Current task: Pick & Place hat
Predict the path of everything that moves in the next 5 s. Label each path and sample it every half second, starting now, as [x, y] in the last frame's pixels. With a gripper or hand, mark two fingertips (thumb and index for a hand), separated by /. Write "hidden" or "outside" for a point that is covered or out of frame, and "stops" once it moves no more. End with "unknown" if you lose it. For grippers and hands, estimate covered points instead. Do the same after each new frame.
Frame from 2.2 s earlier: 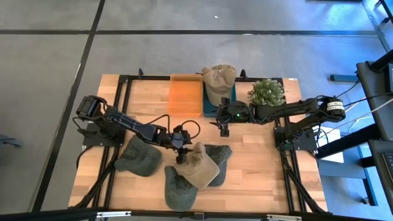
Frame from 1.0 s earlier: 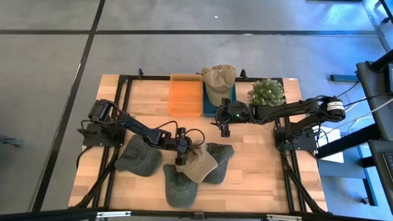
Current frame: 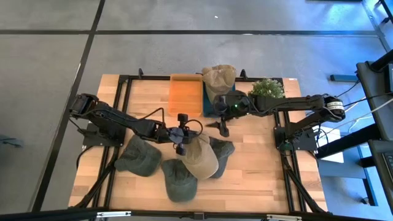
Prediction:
tan baseball cap: [199, 157] [200, 155] [200, 154] [201, 150] [211, 113] [218, 91] [219, 89] stops
dark green baseball cap: [179, 180] [179, 179] [179, 177] [179, 174] stops
robot's left gripper: [196, 133]/[196, 133] [198, 129]/[198, 129] [199, 128]/[199, 129] [198, 127]/[198, 130] [187, 120]/[188, 124] [183, 120]/[184, 124] stops
robot's right gripper: [205, 125]/[204, 116] [202, 135]/[200, 126] [201, 133]/[201, 130] [202, 133]/[202, 132] [212, 105]/[212, 104] [223, 85]/[224, 85] [231, 83]/[231, 82] [232, 84]/[235, 80] [224, 89]/[229, 81] [220, 102]/[223, 94] [221, 96]/[225, 89]

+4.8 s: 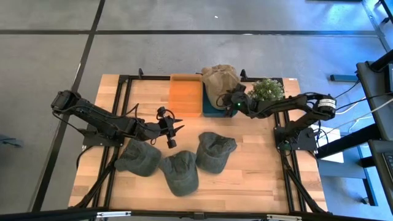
dark green baseball cap: [179, 173] [179, 173] [179, 173] [179, 173] [179, 173] [179, 172] [180, 172] [180, 171] [182, 165] [182, 140] [182, 105]
robot's left gripper: [183, 121]/[184, 125] [182, 121]/[183, 125] [183, 133]/[183, 137] [181, 142]/[181, 146] [180, 146]/[181, 152] [175, 154]/[176, 163] [175, 152]/[176, 160] [176, 154]/[176, 156] [183, 149]/[183, 151] [188, 126]/[188, 128] [182, 89]/[182, 92]
robot's right gripper: [224, 98]/[228, 90] [221, 94]/[225, 86] [211, 108]/[214, 99] stops

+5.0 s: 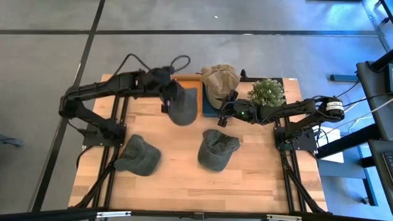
dark green baseball cap: [182, 105] [184, 95] [185, 89] stops
human hand: outside outside [165, 220]/[160, 213] [164, 220]/[159, 210] [162, 220]/[157, 210] [160, 220]/[154, 208] [157, 220]/[151, 208] outside outside outside outside
robot's left gripper: [182, 89]/[182, 92] [186, 80]/[185, 82] [186, 74]/[186, 76] [186, 69]/[186, 72] [184, 70]/[184, 73] [180, 69]/[181, 73] [178, 62]/[180, 69] [170, 81]/[173, 88] [170, 106]/[172, 114] [151, 132]/[156, 137] [131, 151]/[138, 155]

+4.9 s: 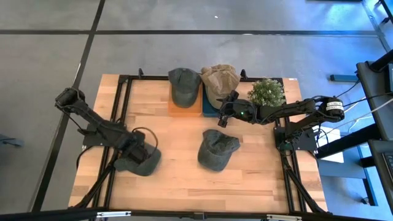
dark green baseball cap: [139, 157] [146, 153] [154, 150] [158, 149] [157, 149] [157, 149] [162, 149] [166, 150] [175, 129] [186, 102] [186, 95]
robot's left gripper: [133, 150]/[140, 154] [136, 156]/[142, 159] [150, 145]/[154, 150] [146, 139]/[151, 144] [140, 139]/[146, 143] [141, 138]/[146, 142] [144, 138]/[145, 139] [155, 137]/[155, 137] [171, 119]/[171, 119] [177, 90]/[177, 90] [183, 84]/[183, 84]

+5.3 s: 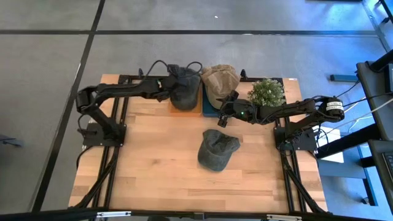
robot's left gripper: [180, 78]/[180, 78] [182, 75]/[182, 76] [183, 75]/[183, 77] [185, 73]/[186, 77] [190, 81]/[192, 86] [206, 122]/[206, 127] [206, 129]/[206, 133] [201, 131]/[200, 136] [201, 130]/[200, 135] [201, 130]/[201, 135] [203, 125]/[204, 129]
robot's right gripper: [212, 108]/[216, 100] [213, 107]/[217, 99] [213, 107]/[217, 99] [213, 107]/[217, 99] [213, 108]/[217, 100] [213, 125]/[213, 117] [228, 139]/[230, 131] [235, 145]/[238, 139] [233, 142]/[237, 135] [233, 135]/[233, 134] [223, 128]/[223, 128]

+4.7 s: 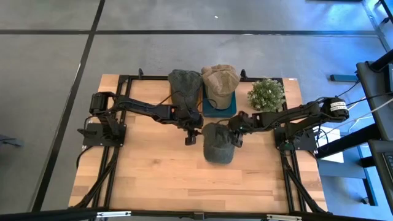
dark green baseball cap: [219, 143] [210, 144] [209, 142] [209, 142] [208, 143] [202, 123] [193, 104] [187, 95] stops
robot's left gripper: [202, 129]/[202, 134] [204, 123]/[204, 127] [204, 125]/[204, 130] [204, 125]/[205, 129] [204, 127]/[204, 127] [199, 119]/[199, 119] [187, 96]/[187, 96] [184, 88]/[184, 89] [184, 84]/[184, 85] [185, 81]/[185, 83] [183, 72]/[184, 78]
robot's right gripper: [230, 132]/[230, 132] [218, 129]/[218, 129] [216, 127]/[216, 127] [216, 127]/[216, 127] [216, 129]/[216, 127] [216, 125]/[217, 118] [220, 120]/[222, 113] [221, 121]/[223, 114] stops

